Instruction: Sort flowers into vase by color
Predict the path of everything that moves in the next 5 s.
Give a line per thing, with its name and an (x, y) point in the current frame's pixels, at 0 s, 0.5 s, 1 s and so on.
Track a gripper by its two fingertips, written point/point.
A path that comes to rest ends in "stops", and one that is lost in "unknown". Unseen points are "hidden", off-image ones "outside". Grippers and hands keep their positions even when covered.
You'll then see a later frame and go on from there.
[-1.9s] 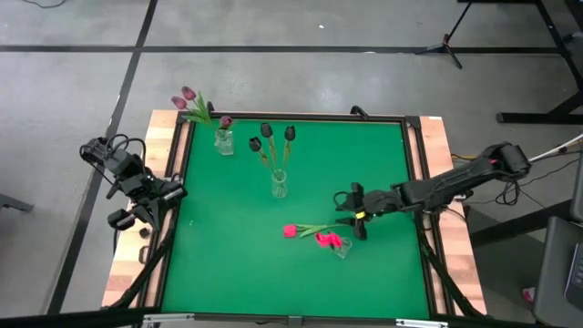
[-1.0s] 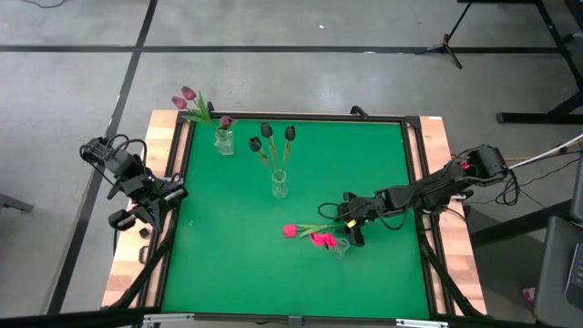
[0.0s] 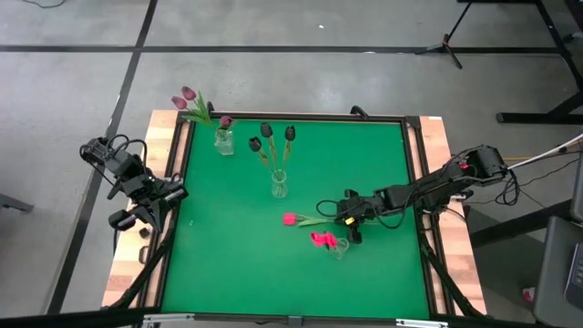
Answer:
pink tulip with green leaves: (319, 220) (330, 195) (339, 179) (335, 200) (331, 220) (330, 229) (330, 230) (324, 230) (321, 233) stops
robot's left gripper: (159, 233)/(159, 233) (159, 233)/(159, 233) (159, 233)/(159, 233) (159, 233)/(159, 233) (159, 233)/(159, 233) (159, 233)/(159, 233) (159, 233)/(159, 233) (159, 233)/(159, 233) (159, 233)/(159, 233) (160, 233)/(160, 233) (203, 225)/(203, 225)
robot's right gripper: (337, 224)/(337, 223) (333, 210)/(333, 209) (359, 187)/(359, 187) (370, 208)/(370, 208) (339, 233)/(339, 233) (342, 240)/(342, 240) (336, 236)/(336, 236) (334, 238)/(334, 236) (333, 239)/(333, 233) (335, 232)/(335, 226) (352, 220)/(354, 215)

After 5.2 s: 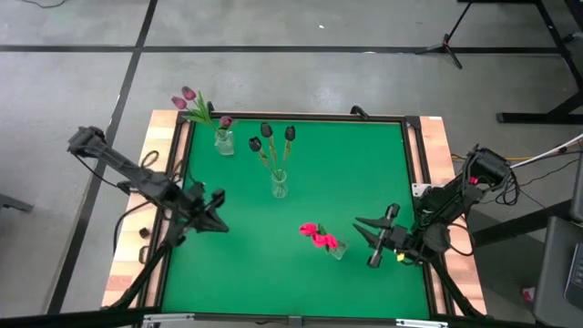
pink tulip with green leaves: (319, 234) (319, 234) (319, 234) (319, 234) (319, 234) (319, 234) (320, 234) (326, 231) (331, 226) stops
pink tulip: (325, 243) (325, 243) (325, 243) (325, 243) (325, 243) (325, 243) (325, 243) (331, 242) (335, 239) stops
robot's left gripper: (226, 231)/(226, 231) (240, 251)/(240, 251) (262, 229)/(262, 229) (285, 225)/(285, 225) (307, 215)/(307, 215) (312, 206)/(312, 206) (318, 210)/(318, 210) (334, 209)/(334, 209) (341, 210)/(341, 210) stops
robot's right gripper: (354, 224)/(356, 219) (353, 225)/(356, 220) (353, 226)/(355, 220) (353, 226)/(355, 220) (353, 227)/(355, 222) (352, 228)/(354, 223) (352, 228)/(354, 222) (352, 228)/(354, 223) (353, 227)/(355, 221) (350, 220)/(353, 214) (346, 204)/(350, 198)

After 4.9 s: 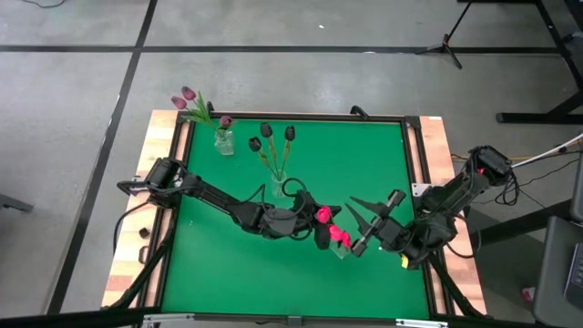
pink tulip with green leaves: (331, 225) (332, 223) (329, 232) (339, 234) (343, 232) (343, 234) (342, 237) stops
pink tulip: (337, 237) (338, 234) (336, 243) (338, 239) (340, 236) (342, 238) (345, 240) (347, 243) stops
pink tulip: (344, 242) (345, 241) (343, 247) (348, 246) (345, 242) (348, 244) (352, 247) (356, 250) stops
small square glass vase: (340, 248) (340, 247) (341, 247) (347, 246) (349, 245) stops
robot's left gripper: (341, 209)/(341, 209) (341, 204)/(341, 204) (338, 211)/(338, 211) (324, 217)/(324, 217) (338, 241)/(338, 241) (347, 235)/(347, 235) (342, 206)/(342, 206) (336, 209)/(336, 209) (332, 222)/(332, 222) (327, 242)/(327, 242) (278, 261)/(278, 261)
robot's right gripper: (345, 204)/(349, 199) (342, 212)/(345, 205) (325, 217)/(328, 211) (327, 218)/(330, 211) (328, 222)/(331, 215) (329, 223)/(332, 216) (327, 232)/(329, 224) (317, 238)/(318, 231) (326, 230)/(326, 223) (347, 217)/(348, 210) (400, 211)/(400, 203)

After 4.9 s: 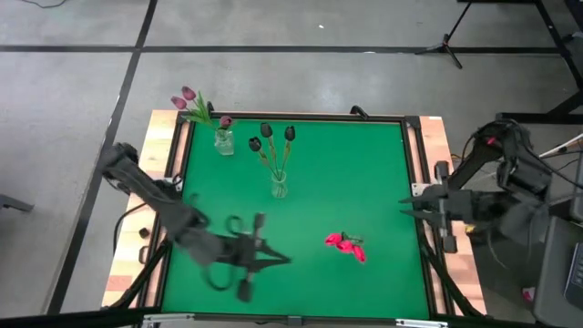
robot's left gripper: (295, 259)/(295, 259) (222, 253)/(222, 253) (204, 240)/(204, 240) (171, 277)/(171, 277) (150, 259)/(150, 259) (154, 249)/(154, 249) (149, 239)/(149, 239) (137, 218)/(137, 218) (160, 238)/(160, 238) (176, 253)/(176, 253) (185, 250)/(185, 250)
robot's right gripper: (396, 210)/(395, 202) (409, 211)/(409, 203) (415, 225)/(415, 218) (422, 239)/(418, 232) (461, 267)/(453, 261) (468, 261)/(460, 257) (442, 236)/(435, 232) (464, 210)/(457, 205) (414, 211)/(409, 206) (384, 222)/(381, 217) (379, 222)/(376, 216)

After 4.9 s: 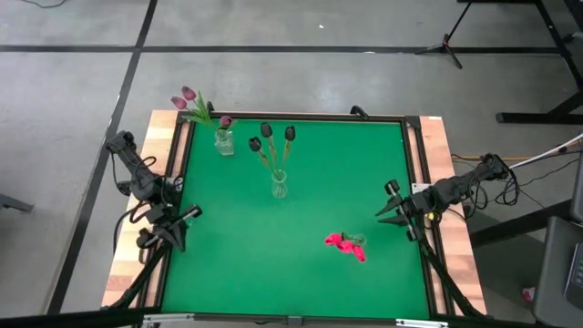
robot's left gripper: (181, 252)/(181, 252) (194, 240)/(194, 240) (206, 230)/(206, 230) (222, 210)/(222, 210) (229, 195)/(229, 195) stops
robot's right gripper: (377, 221)/(375, 216) (369, 202)/(368, 197) (366, 195)/(365, 190) (366, 195)/(365, 190) (366, 193)/(365, 188) stops

